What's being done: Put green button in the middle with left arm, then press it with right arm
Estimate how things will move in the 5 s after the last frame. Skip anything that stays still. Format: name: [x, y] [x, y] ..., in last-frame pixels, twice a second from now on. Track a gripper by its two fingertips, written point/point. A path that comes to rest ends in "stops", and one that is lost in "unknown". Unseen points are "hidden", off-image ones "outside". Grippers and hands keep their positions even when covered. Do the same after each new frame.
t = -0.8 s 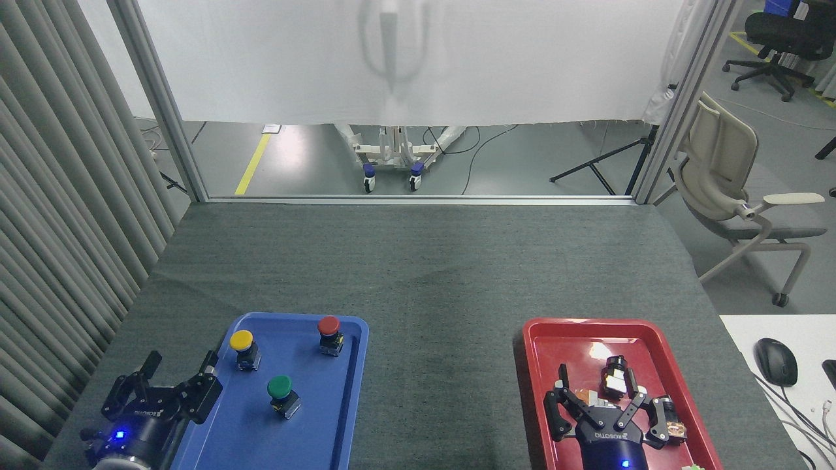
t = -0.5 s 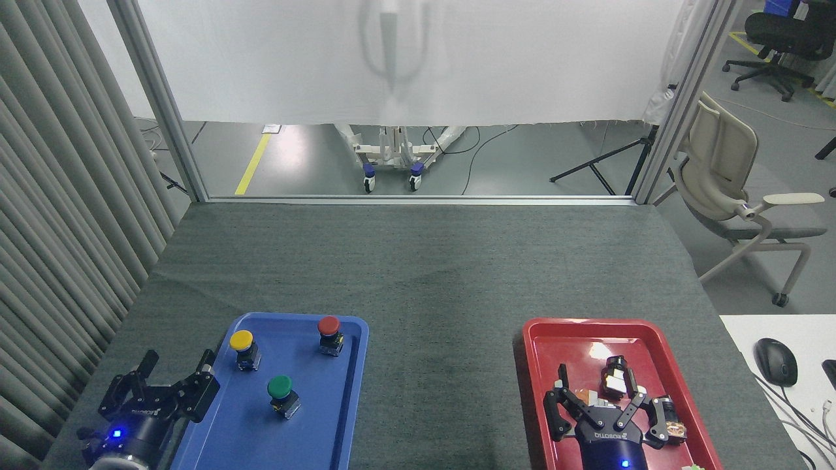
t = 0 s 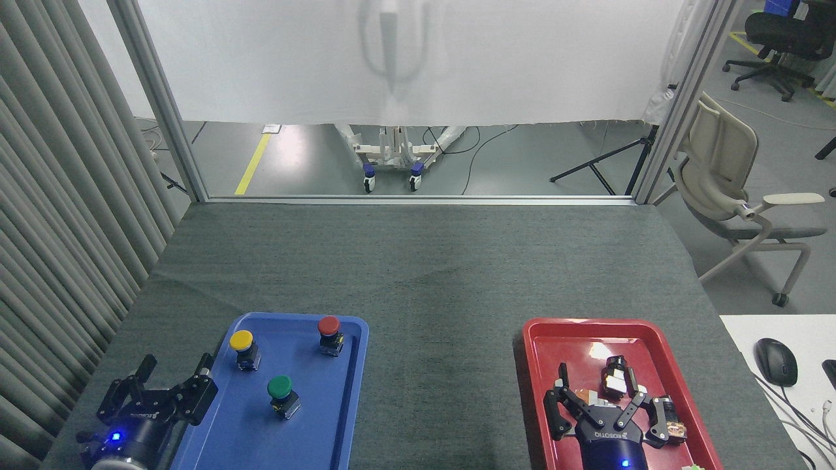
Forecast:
green push button: [283, 397] [283, 397] [283, 397] [283, 397] [283, 397] [283, 397] [283, 397] [297, 382] [358, 355] [420, 362] [441, 380]
robot's left gripper: [152, 352]/[203, 350] [125, 362]/[178, 355] [164, 353]/[214, 356] [208, 365]/[253, 380] [242, 375]/[283, 397] [253, 385]/[292, 408] [276, 383]/[298, 396] [293, 384]/[294, 385] [366, 339]/[367, 340] [434, 359]/[437, 362] [426, 361]/[463, 393]

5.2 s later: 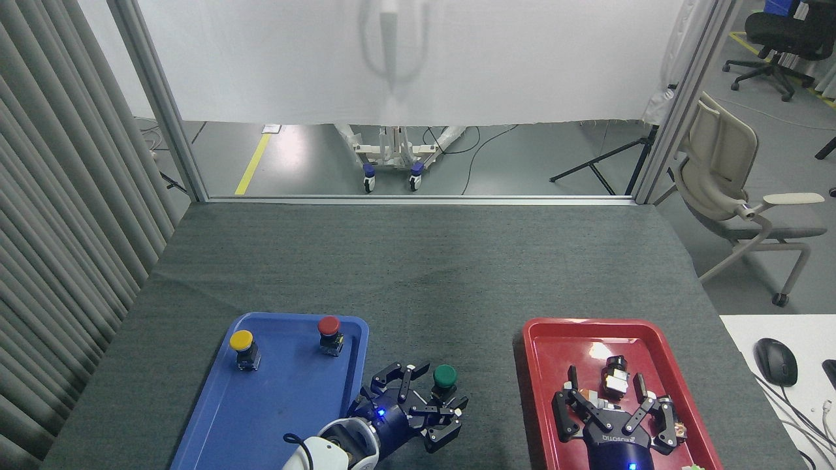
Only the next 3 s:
robot's left gripper: [428, 360]/[466, 394] [305, 327]/[358, 341] [226, 351]/[282, 355] stops
robot's right gripper: [635, 376]/[575, 369] [637, 381]/[576, 374] [630, 379]/[570, 374] [552, 353]/[510, 355] [465, 345]/[462, 345] [442, 361]/[442, 361] [440, 368]/[440, 368]

